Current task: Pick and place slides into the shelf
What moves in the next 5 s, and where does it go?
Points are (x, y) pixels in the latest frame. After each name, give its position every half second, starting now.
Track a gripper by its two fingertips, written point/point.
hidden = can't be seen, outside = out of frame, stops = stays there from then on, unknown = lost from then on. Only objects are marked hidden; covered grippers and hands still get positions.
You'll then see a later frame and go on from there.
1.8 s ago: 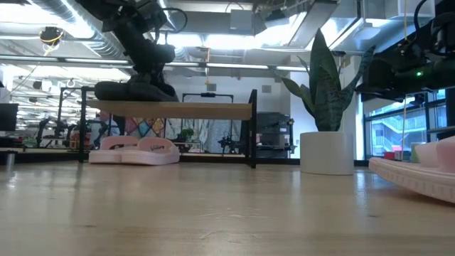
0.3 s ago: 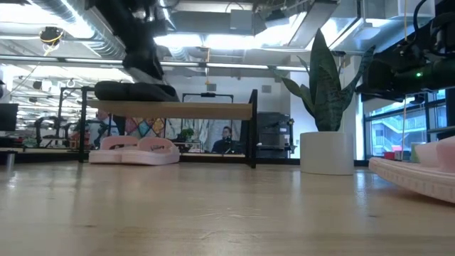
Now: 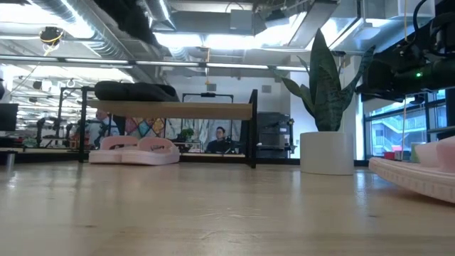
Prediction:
robot's left gripper: (159, 46)/(161, 48) (154, 32)/(158, 26) (160, 6)/outside (145, 16)/(148, 9) (134, 17)/(136, 9) (130, 33)/(133, 27) stops
robot's right gripper: (358, 89)/(367, 93) (357, 88)/(366, 93) (356, 51)/(361, 57) (343, 3)/(344, 10) outside outside outside outside outside outside outside

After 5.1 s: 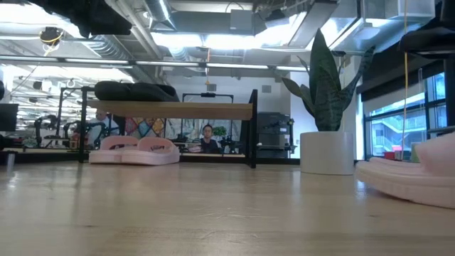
pink slide sandal: (424, 176) (412, 151) (316, 54) (239, 49) (207, 91) (203, 122) (199, 134) (195, 144) (189, 149) (183, 153) (183, 153)
robot's left gripper: (131, 33)/(132, 28) (131, 33)/(132, 28) (131, 33)/(132, 28) (127, 43)/(128, 39) (126, 45)/(127, 41) (126, 45)/(127, 41) (126, 45)/(127, 41) (126, 45)/(127, 41) (126, 45)/(127, 41) (127, 44)/(127, 40) (134, 30)/(130, 22)
robot's right gripper: outside outside (300, 53)/(300, 53) (219, 36)/(219, 36) (197, 88)/(197, 88) (206, 118)/(206, 118) (208, 135)/(208, 135) (203, 136)/(206, 135) (192, 139)/(201, 136) (181, 125)/(198, 122) (205, 50)/(217, 54)

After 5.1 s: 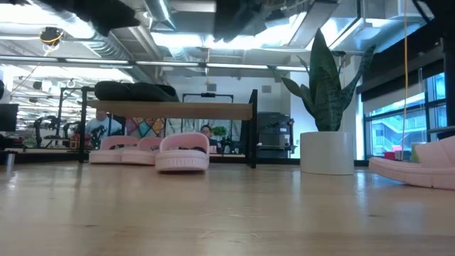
robot's left gripper: (139, 24)/(135, 16) (158, 27)/(157, 21) (185, 41)/(183, 40) (185, 112)/(181, 114) (181, 148)/(179, 155) (179, 159)/(177, 162) (178, 160)/(178, 160) (175, 158)/(174, 158) stops
robot's right gripper: (214, 39)/(224, 43) (269, 30)/(274, 36) (322, 53)/(329, 62) (327, 70)/(334, 77) stops

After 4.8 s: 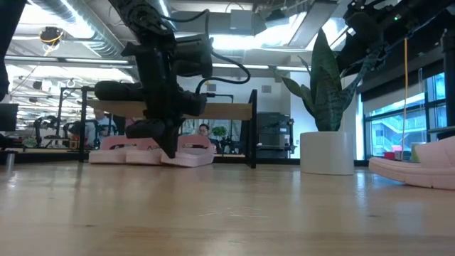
robot's left gripper: (174, 156)/(173, 156) (176, 154)/(173, 158) (177, 150)/(173, 156) (193, 77)/(191, 69) outside outside (126, 19)/(115, 2) (128, 28)/(119, 15) (132, 33)/(125, 21) (132, 33)/(125, 21) (133, 36)/(128, 24)
robot's right gripper: (327, 70)/(333, 76) (327, 70)/(333, 76) (327, 70)/(333, 76) (328, 72)/(333, 77) (325, 66)/(329, 73) outside/(315, 10) outside outside outside outside outside

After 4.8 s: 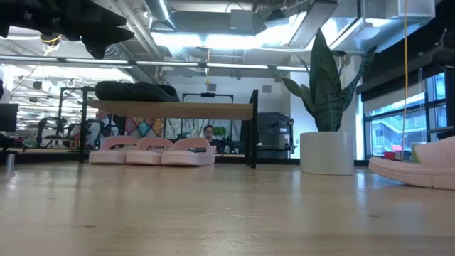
pink slide sandal: (424, 166) (424, 158) (423, 149) (385, 116) (322, 66) (265, 30) (240, 68) (230, 108) (225, 140) (220, 154) (219, 155)
robot's left gripper: (133, 35)/(127, 23) (133, 35)/(128, 24) (133, 35)/(128, 24) (133, 36)/(128, 24) (133, 36)/(128, 24) (132, 40)/(126, 29) (131, 46)/(125, 35) (129, 44)/(122, 32) stops
robot's right gripper: outside outside/(446, 133) outside (405, 29)/(405, 29) outside (260, 25)/(260, 25) (235, 66)/(235, 66) (231, 113)/(231, 113) (225, 131)/(225, 131) (222, 136)/(225, 134) (221, 137)/(225, 134)

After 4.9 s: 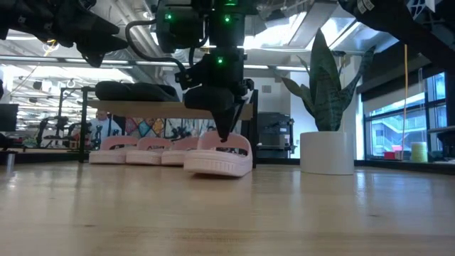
robot's left gripper: (127, 45)/(119, 32) (127, 45)/(119, 32) (127, 44)/(120, 32) (127, 44)/(119, 31) (127, 44)/(120, 31) (127, 44)/(120, 31) (138, 40)/(133, 28) (202, 53)/(202, 53) (236, 97)/(237, 106) (228, 130)/(220, 133) (215, 137)/(204, 142)
robot's right gripper: (221, 136)/(225, 134) (216, 138)/(224, 133) (213, 101)/(224, 100) (249, 23)/(256, 27) outside (350, 16)/(349, 31) (373, 19)/(367, 36) (372, 35)/(371, 49) (373, 45)/(372, 57) stops

